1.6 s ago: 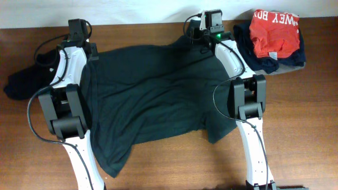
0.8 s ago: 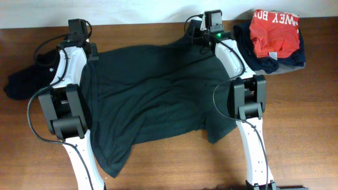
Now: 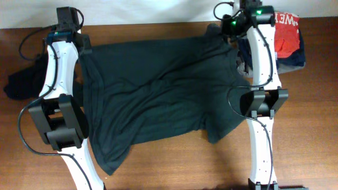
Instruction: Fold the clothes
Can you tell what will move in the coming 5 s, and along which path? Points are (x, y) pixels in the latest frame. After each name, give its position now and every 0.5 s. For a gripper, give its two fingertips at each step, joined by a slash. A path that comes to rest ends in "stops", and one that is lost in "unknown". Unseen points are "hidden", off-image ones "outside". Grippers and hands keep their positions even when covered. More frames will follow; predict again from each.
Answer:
dark green T-shirt: (158, 93) (161, 97) (163, 100) (165, 103) (166, 105) stops
robot's left gripper: (76, 50)/(76, 50) (69, 59)/(69, 59) (77, 77)/(77, 77) (81, 80)/(81, 80) (82, 80)/(82, 80) (82, 87)/(82, 87) (79, 93)/(92, 91) (74, 79)/(88, 77) (53, 63)/(77, 57) (82, 79)/(104, 75) (117, 123)/(132, 120)
robot's right gripper: (224, 33)/(224, 33) (227, 49)/(228, 49) (231, 51)/(231, 51) (235, 46)/(235, 46) (235, 61)/(235, 61) (236, 73)/(236, 73) (235, 72)/(239, 72) (232, 58)/(246, 59) (245, 37)/(276, 39) (241, 86)/(271, 91) (217, 116)/(242, 123)

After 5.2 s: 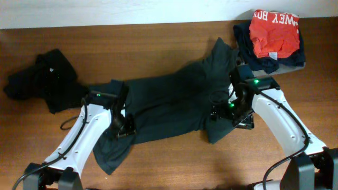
dark green T-shirt: (167, 106) (167, 106) (167, 106) (167, 106) (168, 105) (171, 102) (174, 99) stops
robot's left gripper: (118, 136)/(132, 132) (115, 156)/(125, 152) (115, 165)/(125, 160) (111, 166)/(127, 156) (118, 158)/(118, 157) (119, 141)/(119, 141) (98, 122)/(98, 122) (91, 118)/(91, 118) (91, 117)/(91, 117) (91, 118)/(91, 118) (90, 120)/(90, 120)
robot's right gripper: (211, 120)/(235, 126) (210, 120)/(234, 125) (210, 120)/(234, 125) (210, 119)/(234, 124) (210, 119)/(234, 124) (209, 119)/(233, 124) (210, 124)/(231, 129) (214, 126)/(231, 131) (219, 129)/(232, 134) (223, 127)/(226, 128) (235, 133)/(235, 133)

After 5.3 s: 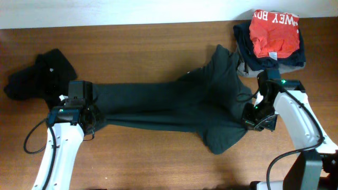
dark green T-shirt: (178, 103) (175, 100) (172, 97) (169, 95) (170, 94) stops
robot's left gripper: (88, 123)/(88, 123) (89, 113)/(89, 113) (96, 115)/(96, 115) (95, 115)/(95, 115) (88, 100)/(89, 99) (77, 108)/(97, 93) stops
robot's right gripper: (248, 128)/(248, 128) (244, 101)/(244, 101) (242, 76)/(242, 76) (228, 72)/(228, 72) (233, 70)/(237, 71) (227, 82)/(242, 86) (223, 88)/(234, 91) (225, 91)/(231, 93) (227, 93)/(227, 93) (224, 70)/(225, 71) (222, 71)/(222, 71)

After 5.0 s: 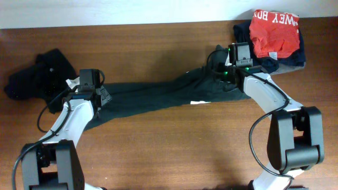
dark green T-shirt: (170, 92) (169, 93) (168, 93) (168, 93) (168, 93) (168, 93) (154, 93) (157, 92) (170, 90) (174, 89) (175, 89)
robot's left gripper: (77, 110)/(98, 96) (78, 112)/(100, 100) (71, 121)/(93, 110) (72, 111)/(94, 102) (73, 107)/(95, 99) (87, 106)/(93, 103) (76, 101)/(76, 101) (76, 91)/(76, 91) (137, 72)/(137, 72) (154, 75)/(155, 75) (151, 87)/(152, 87)
robot's right gripper: (222, 71)/(222, 71) (224, 59)/(247, 64) (222, 65)/(246, 67) (222, 64)/(246, 66) (221, 70)/(246, 71) stops

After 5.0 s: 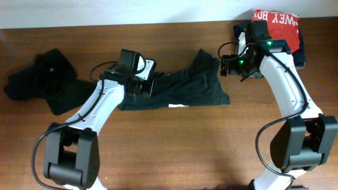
dark green T-shirt: (175, 89) (175, 89) (175, 89) (175, 89) (175, 89) (175, 89) (178, 90) (181, 92) stops
robot's left gripper: (151, 87)/(152, 87) (152, 81)/(173, 86) (101, 47)/(126, 47) (67, 59)/(92, 52) (61, 64)/(86, 56) (60, 65)/(85, 56) (60, 65)/(85, 56) (60, 65)/(85, 57) (63, 69)/(87, 59) (66, 71)/(90, 61) (106, 73)/(129, 72)
robot's right gripper: (222, 70)/(246, 72) (222, 70)/(246, 72) (218, 70)/(241, 72) (162, 74)/(183, 69) (143, 82)/(162, 77) (141, 83)/(158, 78) (155, 90)/(158, 89) (180, 101)/(196, 99) (180, 84)/(188, 83) (179, 94)/(180, 93) (182, 94)/(182, 94)

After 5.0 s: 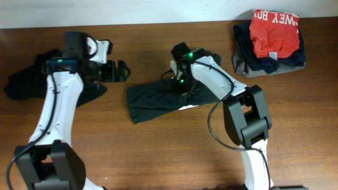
dark green T-shirt: (181, 92) (181, 92) (181, 92) (181, 91) (169, 86) (166, 84) (166, 84) (166, 84) (194, 82) (177, 84) (166, 86)
robot's left gripper: (106, 73)/(129, 72) (121, 88)/(135, 88) (126, 94)/(134, 94) (130, 85)/(130, 85) (106, 67)/(114, 67) (98, 67)/(119, 66) (89, 53)/(113, 53) (90, 57)/(113, 56) (69, 43)/(96, 43) (60, 49)/(89, 47) (57, 50)/(86, 48)
robot's right gripper: (182, 94)/(182, 94) (191, 73)/(202, 71) (191, 65)/(203, 63) (191, 66)/(203, 63) (193, 65)/(207, 62) (201, 74)/(218, 73) (196, 83)/(214, 81) (203, 84)/(204, 84) (229, 75)/(229, 75) (190, 77)/(190, 77) (150, 85)/(157, 81)

